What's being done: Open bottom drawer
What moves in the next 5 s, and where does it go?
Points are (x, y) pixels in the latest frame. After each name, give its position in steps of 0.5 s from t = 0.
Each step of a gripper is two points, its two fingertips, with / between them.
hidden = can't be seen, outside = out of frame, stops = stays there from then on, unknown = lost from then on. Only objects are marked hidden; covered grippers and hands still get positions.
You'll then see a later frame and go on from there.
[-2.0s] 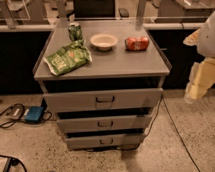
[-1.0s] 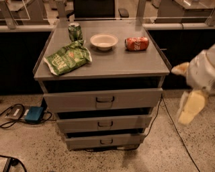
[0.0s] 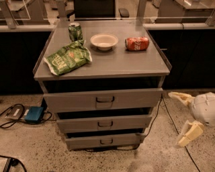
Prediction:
white gripper with yellow fingers: (169, 94)/(176, 146) (166, 99)/(172, 150) (161, 114)/(159, 159) (160, 119)/(153, 161) (159, 124)/(147, 163) (157, 128)/(143, 164) (155, 128)/(141, 165) (145, 129)/(135, 165) (140, 132)/(133, 168) (136, 136)/(130, 170) (132, 140)/(127, 171)

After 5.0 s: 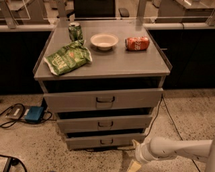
white gripper with yellow fingers: (132, 140)/(127, 171) (131, 143)/(127, 171) (129, 138)/(125, 170) (129, 136)/(123, 167) (128, 135)/(123, 166) (128, 134)/(124, 164) (130, 132)/(125, 162) (130, 131)/(125, 158) (130, 131)/(124, 156) (129, 131)/(120, 150) (128, 133)/(125, 143)

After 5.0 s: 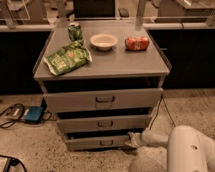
gray drawer with black handle: (105, 140) (105, 142) (105, 142) (105, 142) (105, 142) (105, 142) (105, 142) (106, 146) (106, 147) stops
white gripper with yellow fingers: (128, 133)/(125, 143) (128, 136)/(126, 143) (128, 137)/(126, 144) (128, 135)/(126, 146) (128, 133)/(125, 148) (128, 133)/(125, 148) (128, 137)/(126, 144) (128, 143)/(127, 150) (129, 145)/(127, 152) stops

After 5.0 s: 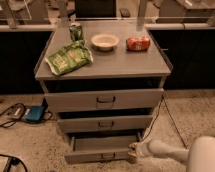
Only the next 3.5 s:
gray drawer with black handle: (106, 148) (106, 149) (106, 150) (106, 151) (106, 152) stops
white gripper with yellow fingers: (129, 146)/(128, 153) (129, 148)/(128, 154) (130, 149)/(129, 156) (130, 151)/(130, 158) (131, 153)/(130, 160) (131, 155)/(131, 162) (131, 155)/(131, 162) (133, 151)/(131, 165)

